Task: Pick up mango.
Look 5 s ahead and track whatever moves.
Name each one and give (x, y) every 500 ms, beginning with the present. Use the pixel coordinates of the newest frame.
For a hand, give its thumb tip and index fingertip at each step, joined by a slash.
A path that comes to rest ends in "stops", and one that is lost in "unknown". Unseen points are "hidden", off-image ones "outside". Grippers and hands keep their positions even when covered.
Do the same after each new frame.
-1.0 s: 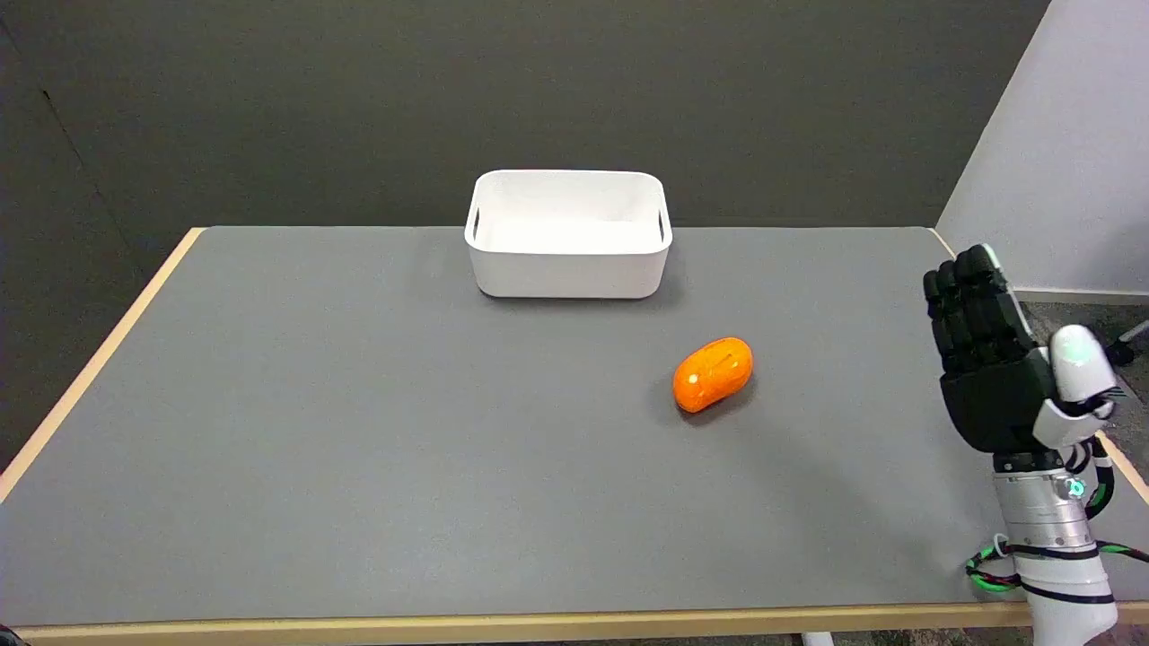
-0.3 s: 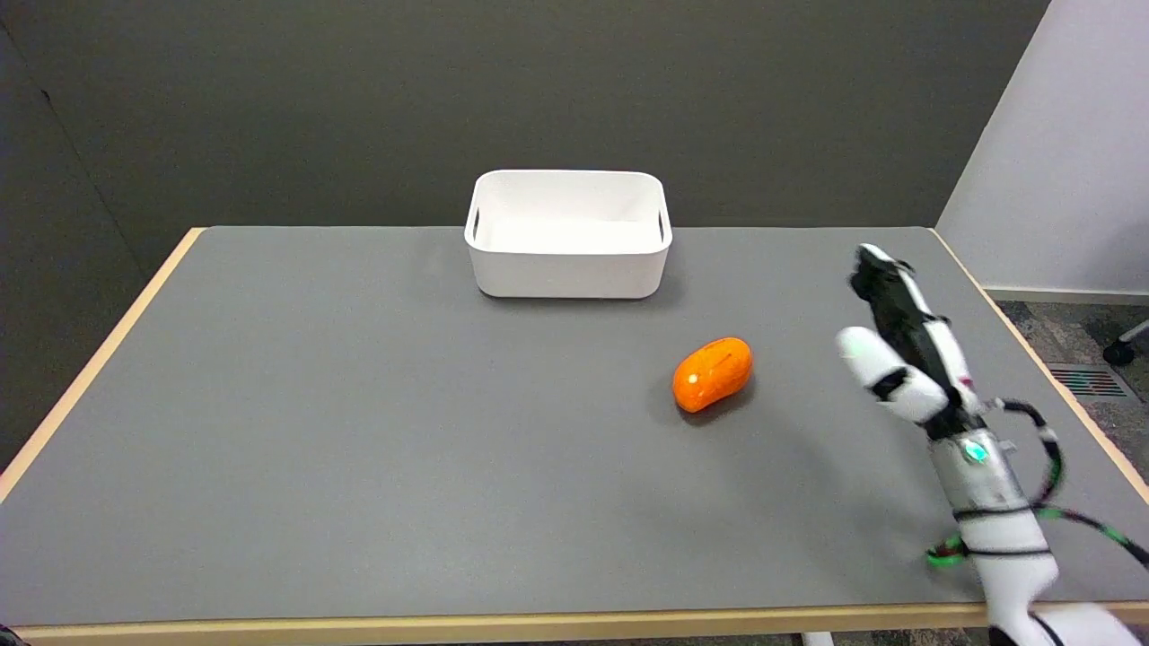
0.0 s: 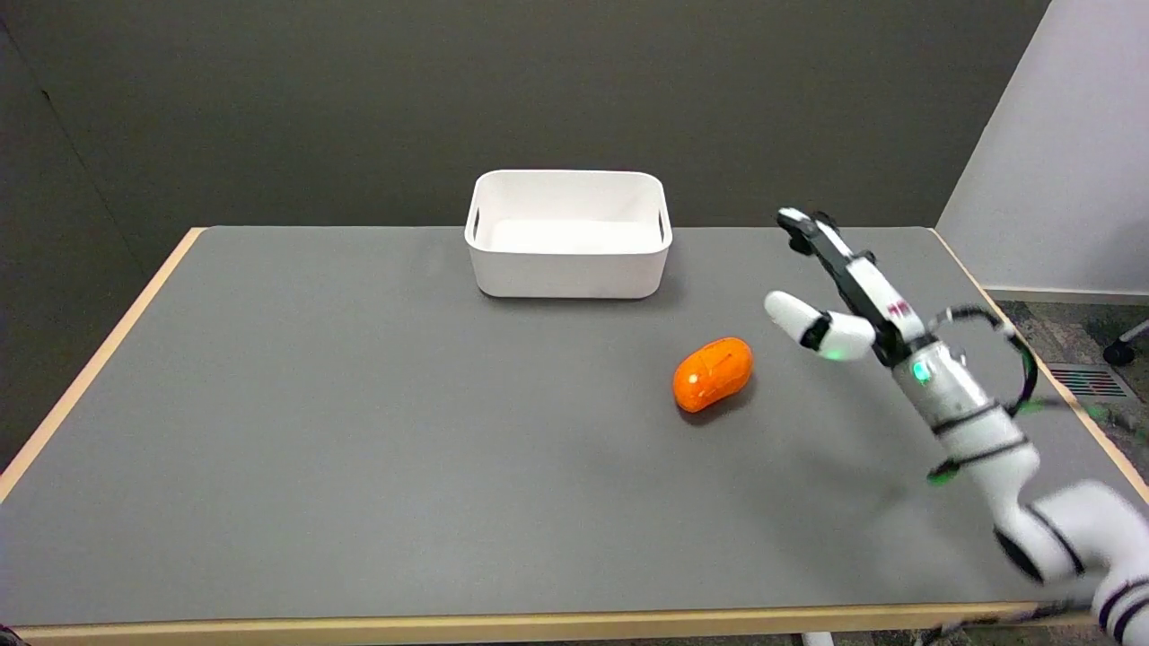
five-fingered robot hand: (770, 300)/(781, 214) (788, 294)/(771, 213) (806, 288)/(761, 212) (823, 333)/(745, 262) (788, 366)/(704, 295) (749, 376)/(669, 307) (711, 382)/(637, 316) (709, 385)/(640, 319) (711, 400)/(648, 336) (718, 415)/(661, 370) (725, 429)/(686, 380)

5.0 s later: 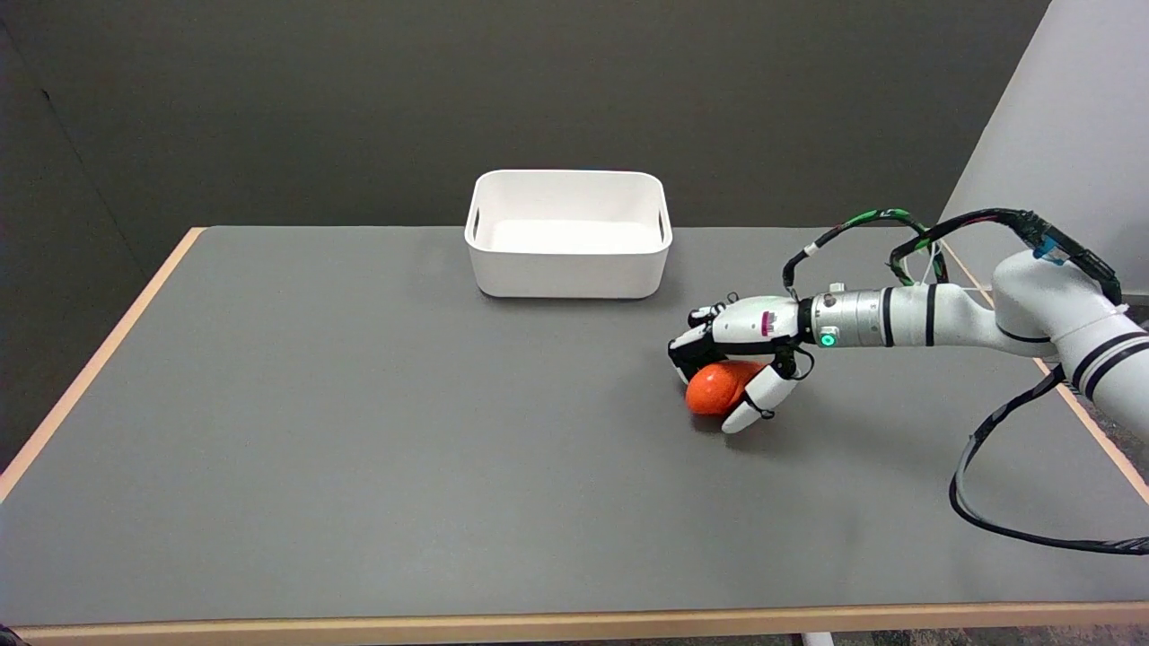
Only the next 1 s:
orange mango: (725, 384) (720, 359) (700, 266)
five-fingered robot hand: (725, 429)/(686, 380) (720, 406)/(684, 352) (691, 310)/(666, 246)

